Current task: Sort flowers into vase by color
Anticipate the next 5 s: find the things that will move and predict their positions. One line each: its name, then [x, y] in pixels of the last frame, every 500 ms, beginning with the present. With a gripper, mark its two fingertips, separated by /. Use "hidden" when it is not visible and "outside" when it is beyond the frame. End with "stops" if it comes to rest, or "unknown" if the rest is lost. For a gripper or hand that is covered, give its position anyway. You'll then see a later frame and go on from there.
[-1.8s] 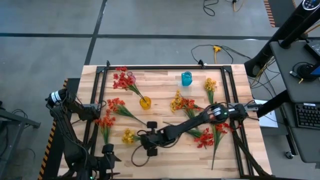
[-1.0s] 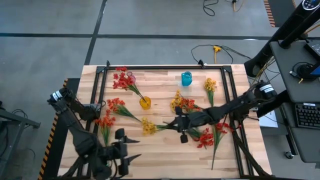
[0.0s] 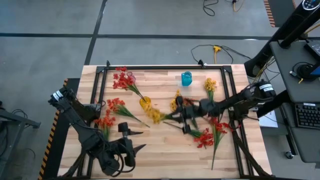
yellow flower bunch: [162, 116] [165, 109] [167, 102] [166, 102] [162, 108] [161, 109] [160, 109] [162, 108] [162, 107] [162, 105] [164, 104]
robot's left gripper: [144, 133]/[146, 143] [154, 127]/[154, 136] [156, 126]/[156, 134] [157, 113]/[160, 122] [167, 111]/[170, 122] [173, 108]/[175, 116] [173, 112]/[173, 112] [169, 114]/[169, 114] [163, 111]/[163, 111] [163, 109]/[163, 109] [162, 108]/[162, 108]
robot's right gripper: [166, 117]/[166, 116] [169, 97]/[169, 97] [171, 102]/[171, 101] [166, 104]/[166, 103] [166, 111]/[166, 110] [166, 111]/[165, 110] [165, 112]/[164, 110] [164, 114]/[161, 105] [166, 112]/[164, 101] [156, 114]/[154, 105] [158, 111]/[157, 107]

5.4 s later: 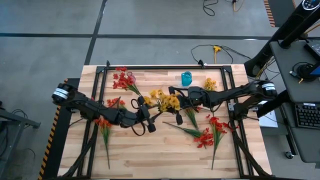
yellow flower bunch: [165, 102] [174, 77] [187, 50] [187, 52] [186, 53] [185, 64] stops
robot's left gripper: [160, 105]/[163, 112] [151, 107]/[153, 116] [145, 104]/[147, 113] [144, 104]/[147, 113] [144, 104]/[147, 113] [144, 104]/[147, 113] [144, 105]/[146, 114] [140, 113]/[142, 122] [130, 133]/[133, 140] [119, 142]/[125, 147] [118, 144]/[125, 149]
robot's right gripper: [158, 109]/[158, 109] [171, 80]/[171, 80] [184, 57]/[184, 57] [185, 61]/[185, 60] [184, 61]/[185, 60] [184, 64]/[187, 61] [189, 65]/[193, 62] [195, 67]/[199, 63] [197, 79]/[201, 75] [193, 94]/[195, 90] [191, 106]/[194, 102]

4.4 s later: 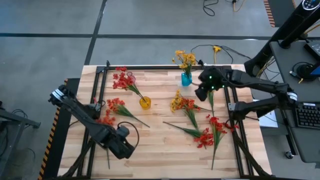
orange flower bunch: [106, 132] [106, 132] [106, 132] [106, 132] [107, 134] [109, 135] [120, 139] [144, 147] [160, 150] [163, 142] [164, 138]
robot's left gripper: [121, 143]/[127, 148] [119, 143]/[125, 148] [111, 149]/[119, 152] [106, 144]/[114, 145] [105, 141]/[110, 141] [108, 141]/[108, 141] [118, 148]/[118, 148] [144, 148]/[144, 148] [161, 152]/[161, 152] [161, 138]/[161, 138] [162, 135]/[162, 135]
robot's right gripper: [194, 91]/[197, 87] [191, 104]/[193, 100] [192, 109]/[194, 104] [191, 108]/[193, 103] [190, 108]/[192, 103] [189, 107]/[191, 102] [189, 108]/[191, 103] [179, 122]/[178, 115] [179, 133]/[176, 126] [171, 140]/[168, 132] [164, 145]/[159, 133]

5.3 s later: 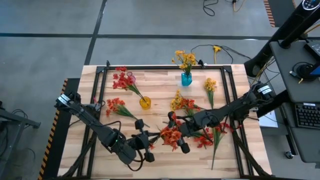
orange flower bunch: [165, 136] [168, 138] [175, 127] [172, 92] [158, 73] [145, 54] [143, 55] [141, 55] stops
robot's left gripper: [162, 133]/[162, 133] [161, 130]/[162, 134] [153, 131]/[156, 139] [142, 134]/[143, 141] [122, 131]/[125, 137] [120, 137]/[122, 142] [116, 138]/[118, 144] [110, 138]/[113, 143] stops
robot's right gripper: [162, 144]/[159, 135] [160, 139]/[160, 138] [166, 128]/[166, 128] [164, 94]/[164, 93] [145, 61]/[145, 61] [141, 57]/[141, 56] [139, 55]/[139, 55] [136, 57]/[136, 57] stops

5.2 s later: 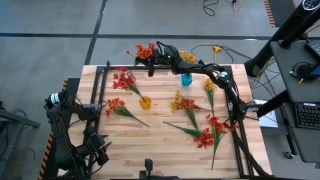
orange flower bunch: [140, 57] [140, 56] [140, 56] [139, 58] [138, 61] [138, 62] [137, 63] [137, 62] [136, 62] [133, 63] [132, 63]
robot's right gripper: [136, 59]/[136, 59] [136, 59]/[136, 58] [136, 58]/[136, 58] [135, 60]/[136, 57] [135, 63]/[136, 58] [134, 64]/[136, 57] [134, 63]/[135, 55] [133, 59]/[134, 50] [134, 49]/[136, 40] [145, 53]/[146, 44] [159, 71]/[159, 63]

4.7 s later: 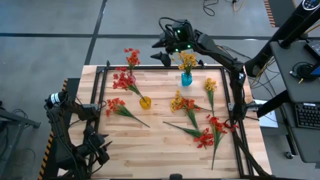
red flower bunch: [195, 134] [195, 134] [195, 134] [195, 134] [195, 134] [195, 134] [195, 134] [195, 134] [195, 134] [187, 133] [175, 133]
robot's left gripper: [109, 135]/[112, 141] [117, 138]/[120, 144] [130, 150]/[130, 158] [138, 160]/[138, 168] [151, 162]/[150, 169] [168, 146]/[167, 152] [181, 130]/[180, 136] [180, 126]/[179, 129] [180, 128]/[180, 128] [175, 133]/[175, 133] [161, 134]/[161, 134]
robot's right gripper: [150, 58]/[151, 49] [164, 81]/[165, 75] [180, 101]/[182, 92] [189, 119]/[192, 112] [195, 132]/[197, 125] [195, 132]/[197, 124] [190, 125]/[191, 117] [189, 123]/[191, 115] [190, 125]/[191, 116] [192, 123]/[194, 113] [191, 123]/[192, 113]

